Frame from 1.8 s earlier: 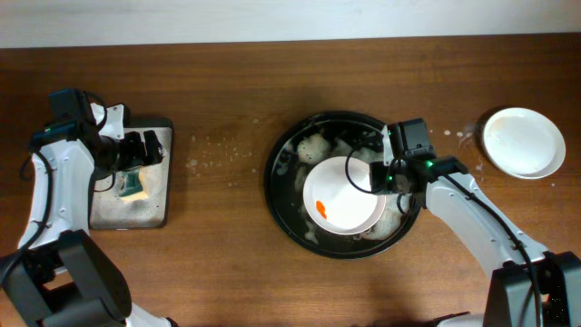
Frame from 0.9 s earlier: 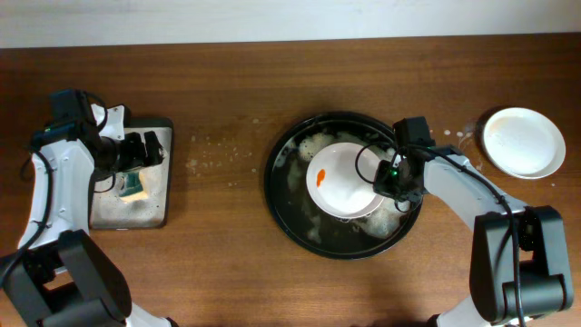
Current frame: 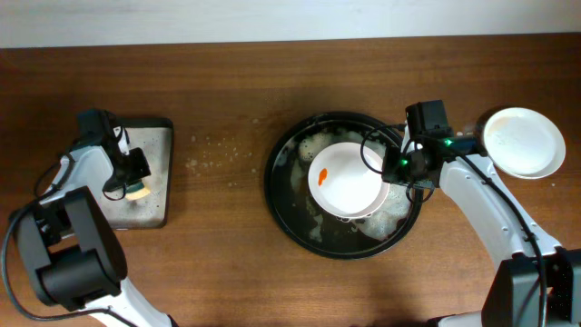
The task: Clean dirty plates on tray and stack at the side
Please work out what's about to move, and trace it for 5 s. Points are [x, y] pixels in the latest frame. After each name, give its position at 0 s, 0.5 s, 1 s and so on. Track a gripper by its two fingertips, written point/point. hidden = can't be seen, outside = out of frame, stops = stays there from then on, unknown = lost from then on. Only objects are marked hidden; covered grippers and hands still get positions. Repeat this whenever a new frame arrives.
green and yellow sponge: [136, 184] [179, 157] [222, 130] [283, 149] [337, 174] [341, 182] [334, 174] [326, 166] [319, 158] [318, 161] [315, 172]
robot's left gripper: [137, 177]/[137, 177] [135, 178]/[135, 178] [181, 127]/[181, 127] [331, 151]/[331, 151] [343, 166]/[343, 166] [336, 170]/[336, 170] [314, 154]/[314, 154] [309, 152]/[309, 152] [325, 149]/[325, 149] [325, 150]/[325, 150] [320, 164]/[321, 164]
robot's right gripper: [385, 171]/[399, 174] [385, 171]/[399, 174] [387, 169]/[401, 171] [386, 184]/[394, 186] [385, 186]/[388, 187] [385, 186]/[387, 186] [381, 187]/[383, 188] [390, 189]/[390, 190] [388, 184]/[402, 188] [384, 184]/[390, 188] [383, 188]/[389, 191]

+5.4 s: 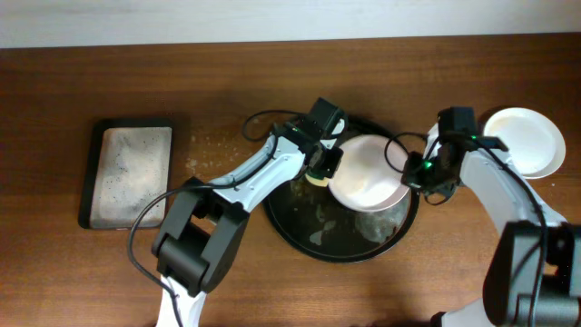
green and yellow sponge: [320, 171] [337, 166] [342, 176] [326, 158] [290, 153] [223, 168] [156, 183] [133, 191] [128, 188] stops
pale pink plate: [369, 173] [369, 180] [368, 179] [380, 166] [388, 157] [388, 151] [388, 146] [388, 144] [383, 149] stops
robot's left gripper: [328, 162]/[328, 162] [348, 157]/[348, 157] [340, 170]/[340, 170] [315, 154]/[315, 154] [311, 126]/[311, 126] [282, 132]/[283, 132] [142, 165]/[146, 164] [123, 163]/[158, 159] [265, 149]/[267, 149] [271, 147]/[310, 159] [271, 147]/[310, 158]
robot's right gripper: [408, 182]/[408, 182] [410, 182]/[410, 182] [409, 181]/[409, 181] [418, 179]/[418, 179] [420, 144]/[420, 144] [418, 135]/[418, 134] [418, 134]/[418, 133] [418, 133]/[418, 133] [413, 143]/[414, 143] [419, 145]/[419, 145] [422, 149]/[422, 149]

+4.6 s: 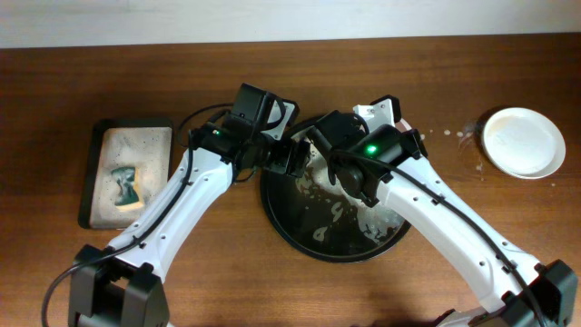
pale pink plate: [382, 150] [382, 152] [381, 155] [412, 133] [459, 116] [521, 138] [521, 138] [521, 138] [519, 140] [505, 145] [482, 143]
white plate: [524, 143] [524, 143] [524, 143] [524, 143] [523, 143] [522, 142] [521, 142] [521, 142] [519, 143] [505, 147] [482, 144]
robot's right gripper: [419, 145]/[419, 145] [419, 148]/[419, 148] [420, 150]/[421, 150] [430, 156]/[430, 156] [533, 129]/[533, 129] [554, 154]/[566, 171] [473, 116]/[496, 128] [502, 131]/[504, 132] [497, 149]/[499, 150] [470, 153]/[472, 154] [452, 124]/[473, 131]

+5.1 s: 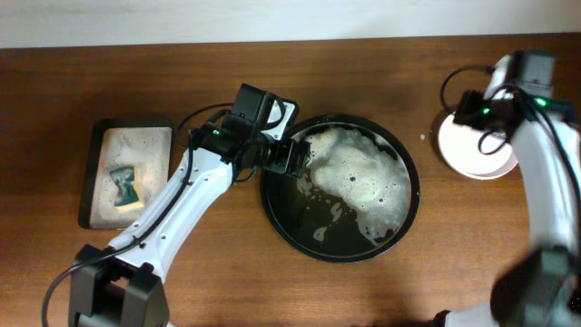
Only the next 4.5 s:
robot's left gripper: [271, 146]/[310, 158] [271, 147]/[310, 158] [271, 147]/[310, 158] [271, 146]/[310, 158] [271, 146]/[310, 158] [171, 127]/[225, 138] [141, 199]/[195, 202] [151, 206]/[202, 210] stops
robot's right gripper: [457, 108]/[485, 117] [397, 135]/[442, 135] [417, 162]/[474, 137] [390, 214]/[437, 195] stops

